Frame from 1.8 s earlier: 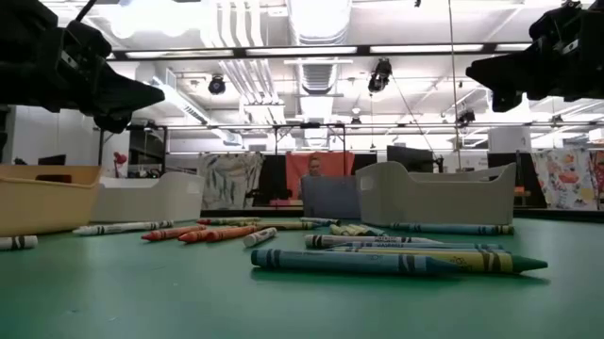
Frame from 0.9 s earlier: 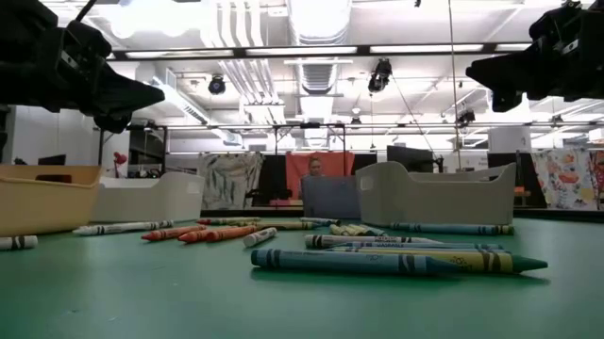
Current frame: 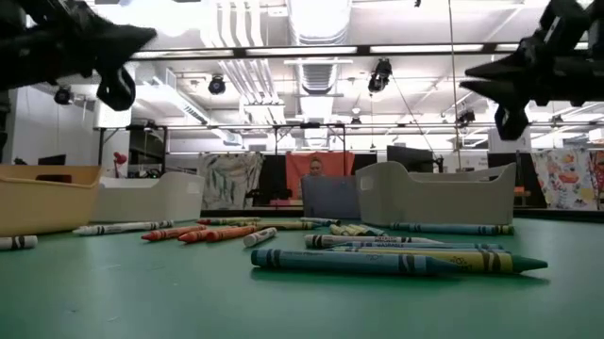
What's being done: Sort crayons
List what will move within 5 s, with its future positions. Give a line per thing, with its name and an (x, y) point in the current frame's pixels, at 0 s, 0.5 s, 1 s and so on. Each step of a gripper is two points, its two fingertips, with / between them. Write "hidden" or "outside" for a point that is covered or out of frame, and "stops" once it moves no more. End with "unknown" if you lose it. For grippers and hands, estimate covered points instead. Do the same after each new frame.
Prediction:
robot's left gripper: (154, 31)/(154, 31) (163, 24)/(163, 24) (168, 19)/(168, 19) outside outside (221, 14)/(221, 14) (220, 10)/(220, 10) stops
robot's right gripper: (462, 94)/(460, 101) (453, 57)/(451, 66) (471, 65)/(474, 73) (541, 100)/(546, 105) (538, 123)/(543, 127) outside outside outside outside outside (489, 98)/(489, 98)

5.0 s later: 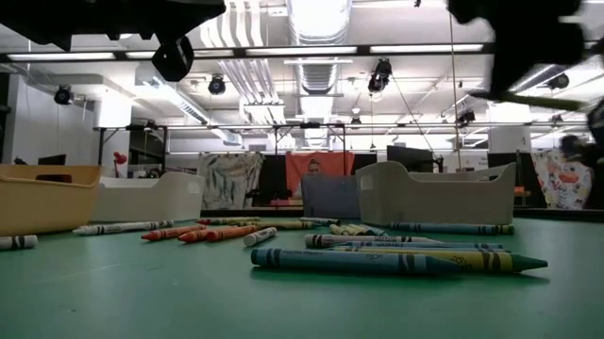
green crayon with yellow-green wrapper: (528, 100) (432, 134) (421, 169) hidden hidden hidden hidden hidden hidden hidden hidden
robot's left gripper: (222, 7)/(222, 7) (227, 13)/(227, 13) (227, 16)/(227, 16) (227, 16)/(227, 16) (227, 16)/(227, 16) (228, 16)/(228, 16) (228, 16)/(228, 16) (228, 17)/(228, 17) (235, 4)/(235, 4) (207, 105)/(207, 105) (194, 165)/(194, 165)
robot's right gripper: (489, 98)/(489, 98) (402, 127)/(402, 127) (414, 174)/(414, 174) (409, 189)/(409, 189) (419, 209)/(419, 209) (413, 206)/(412, 206) (413, 207)/(412, 206) (409, 197)/(405, 191) (417, 147)/(415, 152) (472, 80)/(460, 93) (462, 63)/(450, 76)

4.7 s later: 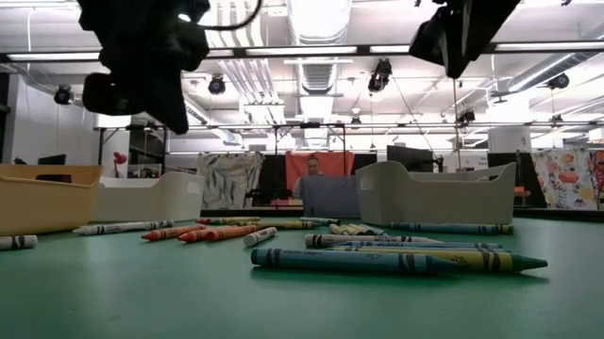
orange crayon: (174, 233) (174, 233) (174, 233) (174, 233) (174, 233) (171, 233) (168, 204) (106, 113) (14, 125) hidden hidden
robot's left gripper: (182, 132)/(182, 132) (200, 183)/(200, 183) (190, 199)/(193, 199) (189, 202)/(201, 202) (192, 215)/(204, 215) (191, 232)/(198, 233) (199, 211)/(199, 211) (151, 104)/(151, 103) (31, 128)/(31, 128) (11, 180)/(11, 180) outside
robot's right gripper: (469, 60)/(456, 75) (460, 65)/(448, 78) (453, 61)/(441, 75) (447, 59)/(436, 73) (443, 57)/(432, 71) (440, 55)/(430, 69) (417, 50)/(407, 63) (398, 38)/(389, 51) (376, 25)/(368, 39) (372, 21)/(364, 35) (371, 20)/(363, 35)

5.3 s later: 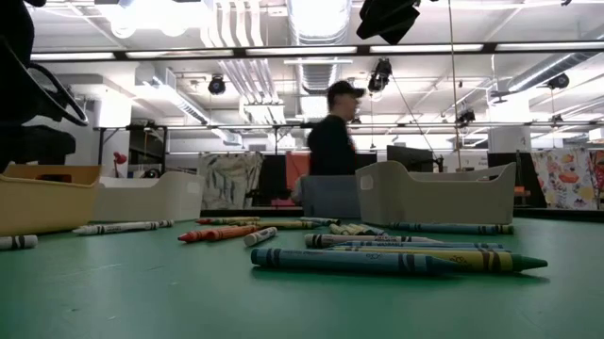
robot's left gripper: outside (38, 144)/(43, 145) (152, 82)/(154, 80) (164, 134)/(167, 133) (190, 149)/(193, 149) (232, 114)/(235, 110) (242, 87)/(246, 79) (265, 148)/(271, 143) (258, 185)/(272, 180) (258, 216)/(279, 214) (252, 223)/(268, 223)
robot's right gripper: (371, 20)/(363, 34) (369, 19)/(364, 35) (442, 47)/(434, 63) (470, 34)/(459, 53) (425, 60)/(416, 66) (411, 56)/(405, 64) (475, 20)/(465, 41) (495, 3)/(485, 27) (485, 7)/(477, 30) (481, 10)/(474, 31) (480, 10)/(473, 31)

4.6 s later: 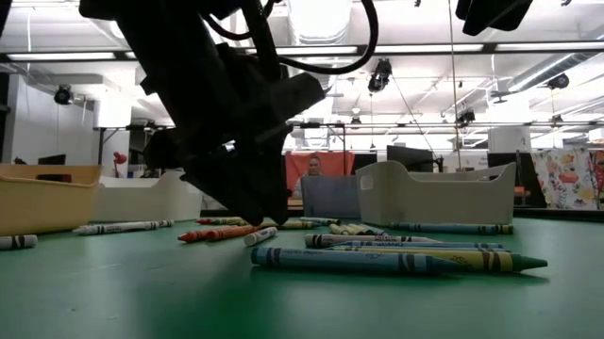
white crayon: (261, 236) (259, 236) (256, 235) (263, 209) (282, 81) hidden hidden hidden (273, 1) (277, 2) (279, 2)
robot's left gripper: (259, 215)/(279, 214) (252, 224)/(267, 223) (254, 237)/(262, 238) (257, 227)/(257, 227) (287, 84)/(287, 84) outside outside outside outside outside outside
robot's right gripper: (481, 10)/(473, 31) (476, 12)/(469, 33) (474, 12)/(468, 33) (474, 12)/(468, 33) (437, 11)/(432, 26) outside outside outside outside outside outside

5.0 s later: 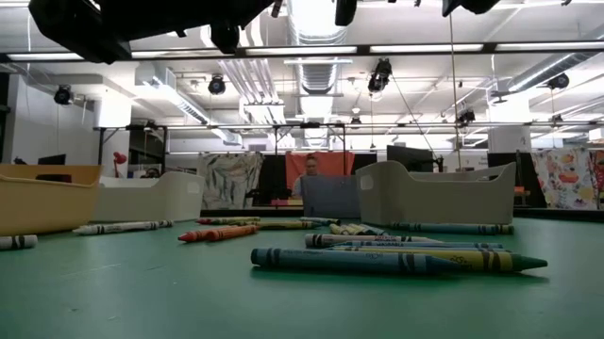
white crayon: (279, 2) (289, 10) (300, 60) (312, 109) (323, 151) (331, 175) hidden hidden hidden hidden hidden
robot's left gripper: outside outside outside outside outside (198, 5)/outside (196, 10)/(201, 2) (198, 12)/(203, 4) stops
robot's right gripper: outside (281, 0)/(281, 0) (307, 44)/(307, 44) (306, 103)/(306, 103) (310, 152)/(310, 152) (335, 174)/(335, 174) (345, 182)/(345, 182) (335, 190)/(336, 190) (344, 198)/(344, 198) stops

